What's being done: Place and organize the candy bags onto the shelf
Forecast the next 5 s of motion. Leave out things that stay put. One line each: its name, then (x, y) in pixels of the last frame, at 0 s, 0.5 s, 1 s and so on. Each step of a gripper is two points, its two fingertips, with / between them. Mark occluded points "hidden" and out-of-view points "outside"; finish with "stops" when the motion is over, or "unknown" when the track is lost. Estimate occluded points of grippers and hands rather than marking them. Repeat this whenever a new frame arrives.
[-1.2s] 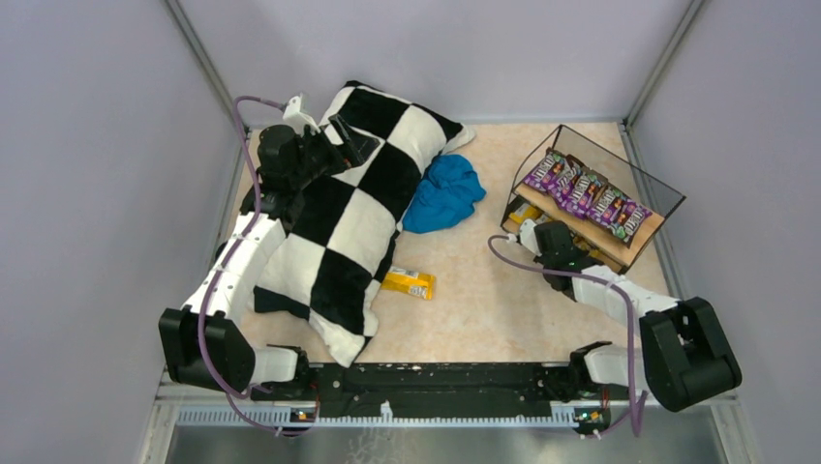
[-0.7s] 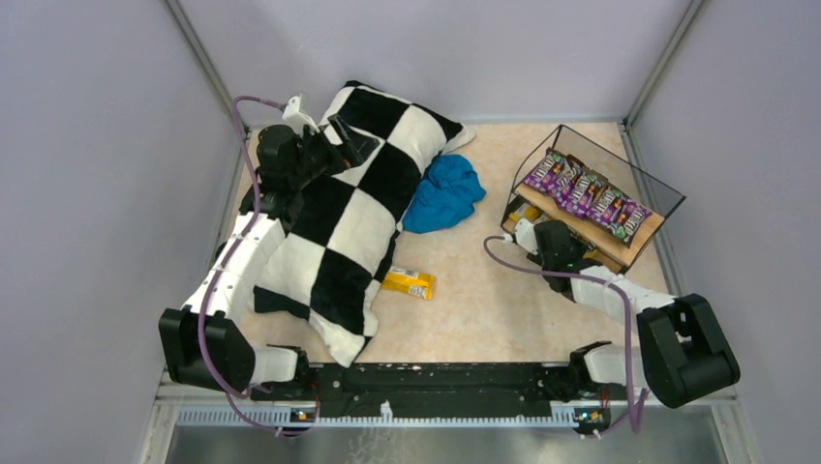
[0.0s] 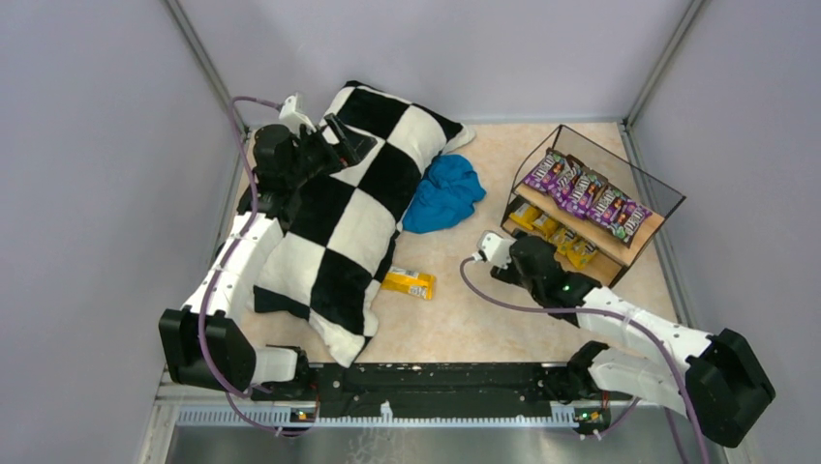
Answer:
yellow candy bag: (409, 282) (409, 282) (409, 282) (410, 281) (426, 266) (486, 248) (577, 262) (601, 265) (598, 266) stops
robot's left gripper: (349, 148)/(373, 139) (347, 148)/(373, 139) (355, 153)/(383, 147) (355, 153)/(382, 146) (354, 153)/(382, 146) (355, 153)/(383, 146) (359, 154)/(387, 148) stops
robot's right gripper: (520, 263)/(534, 241) (440, 255)/(463, 251) (418, 283)/(436, 288) (418, 283)/(427, 285) (440, 275)/(440, 275) (503, 232)/(504, 232) (584, 263)/(584, 262) (598, 250)/(598, 249) (595, 249)/(595, 248) (599, 256)/(600, 256) (591, 261)/(591, 260)

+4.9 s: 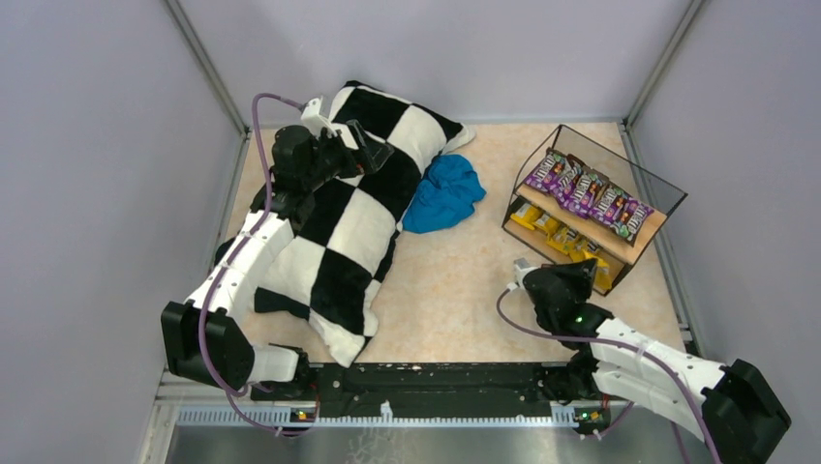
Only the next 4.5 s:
robot's left gripper: (364, 153)/(391, 148) (364, 152)/(391, 147) (366, 153)/(393, 148) (368, 154)/(395, 149) (369, 153)/(396, 149) (369, 153)/(397, 149) (368, 153)/(396, 148) (353, 150)/(382, 145) (341, 119)/(372, 120) (290, 133)/(328, 157)
robot's right gripper: (594, 259)/(594, 259) (575, 277)/(575, 276) (581, 275)/(581, 274) (585, 266)/(585, 266) (587, 260)/(587, 259) (588, 269)/(597, 249) (563, 294)/(569, 259) (518, 241)/(551, 210) (572, 164)/(625, 162) (606, 169)/(651, 170)

